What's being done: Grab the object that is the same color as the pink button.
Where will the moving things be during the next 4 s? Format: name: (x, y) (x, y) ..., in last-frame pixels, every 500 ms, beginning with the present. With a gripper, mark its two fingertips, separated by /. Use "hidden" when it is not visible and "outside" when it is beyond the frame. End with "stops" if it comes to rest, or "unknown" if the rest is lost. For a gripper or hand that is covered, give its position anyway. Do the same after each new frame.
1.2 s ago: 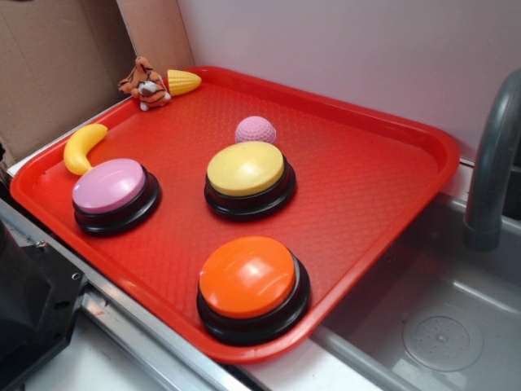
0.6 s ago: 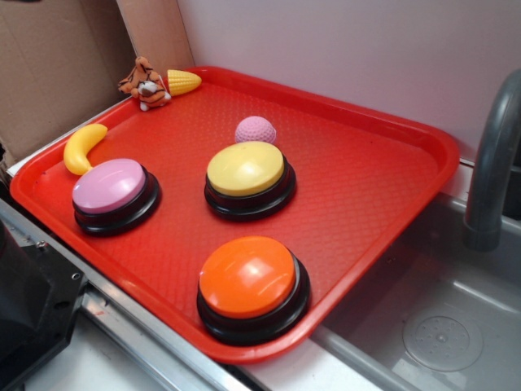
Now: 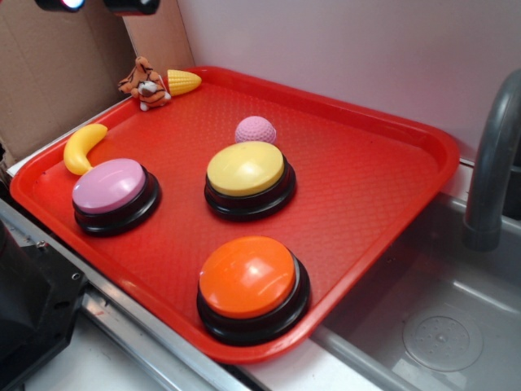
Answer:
pink golf ball: (256, 135) (256, 135) (257, 136) (259, 136) (260, 136) (253, 130) (233, 102) (185, 49) (125, 0)
robot's right gripper: (81, 11)/(138, 12) (144, 43)/(208, 40) (187, 85)/(250, 76) (222, 130)/(281, 125) (235, 149)/(290, 146) (241, 147)/(280, 146) (224, 108)/(257, 111) (180, 43)/(210, 47) (124, 4)/(153, 3)

